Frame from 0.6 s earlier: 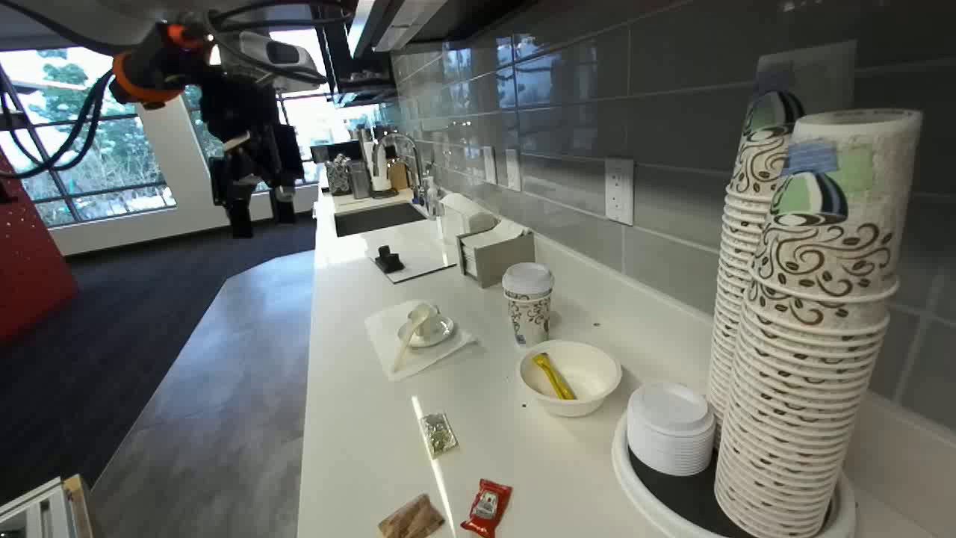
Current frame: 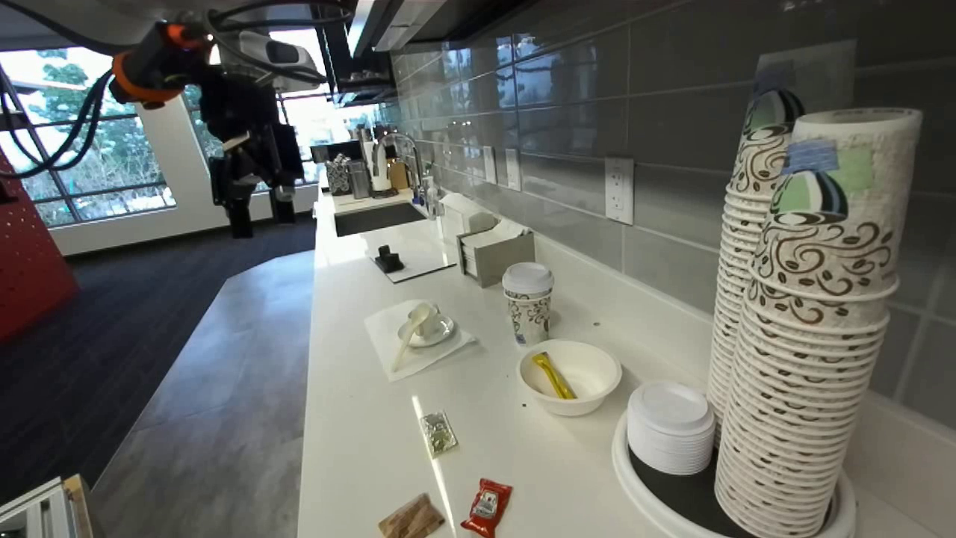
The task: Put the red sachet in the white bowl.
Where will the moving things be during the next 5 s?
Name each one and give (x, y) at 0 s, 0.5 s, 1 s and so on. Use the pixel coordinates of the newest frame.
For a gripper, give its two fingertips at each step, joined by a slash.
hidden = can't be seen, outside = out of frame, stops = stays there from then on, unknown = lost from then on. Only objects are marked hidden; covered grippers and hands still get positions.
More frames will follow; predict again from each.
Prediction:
gripper: (283, 226)/(244, 239) (286, 226)/(247, 239) (376, 261)/(322, 262) (445, 335)/(388, 318) (462, 375)/(410, 346) (462, 372)/(410, 344) (482, 424)/(431, 388) (515, 464)/(462, 421) (524, 474)/(481, 436) (530, 500)/(489, 459) (511, 517)/(477, 478)

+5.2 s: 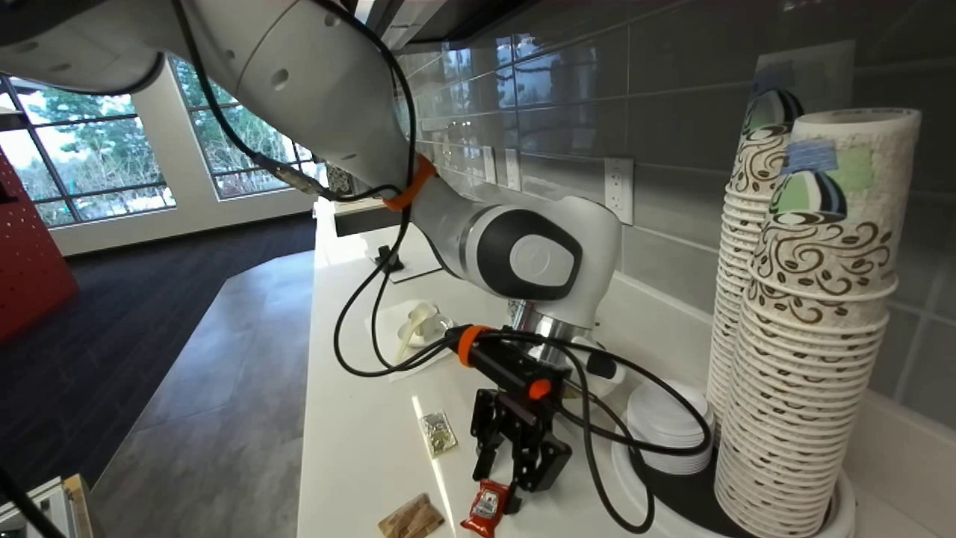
red sachet: (487, 508) (487, 508) (487, 505) (488, 499) (487, 485) (465, 425) (451, 370) (483, 354) (516, 339) (535, 328) (577, 386)
gripper: (508, 510)/(481, 480) (508, 500)/(487, 478) (503, 493)/(493, 483) (499, 488)/(498, 488) (504, 475)/(503, 474) (473, 416)/(472, 416) (464, 354)/(464, 353) (498, 326)/(497, 326) (531, 324)/(531, 323) (553, 314)/(553, 313) (567, 331)/(560, 309)

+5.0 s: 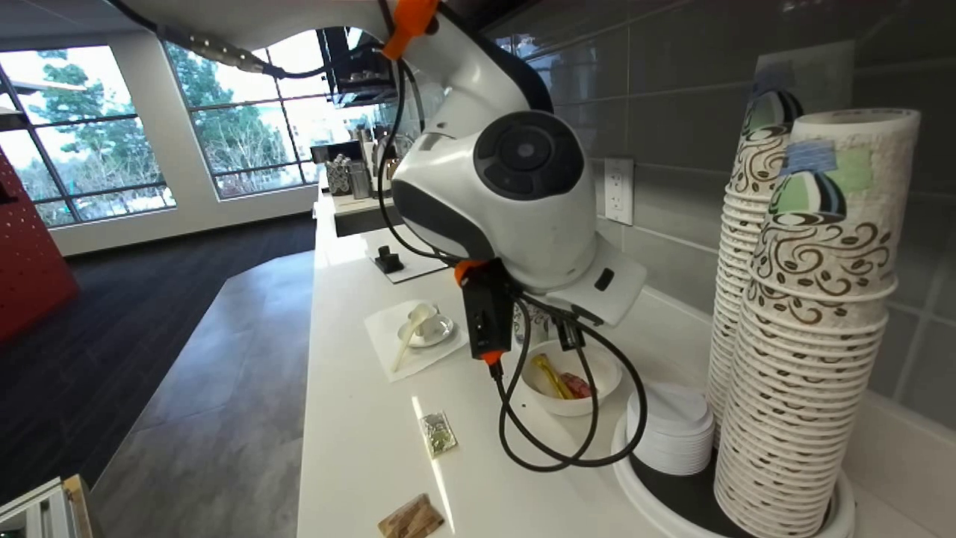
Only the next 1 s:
gripper: (567, 331)/(560, 309) (569, 398)/(549, 344) (540, 420)/(499, 368)

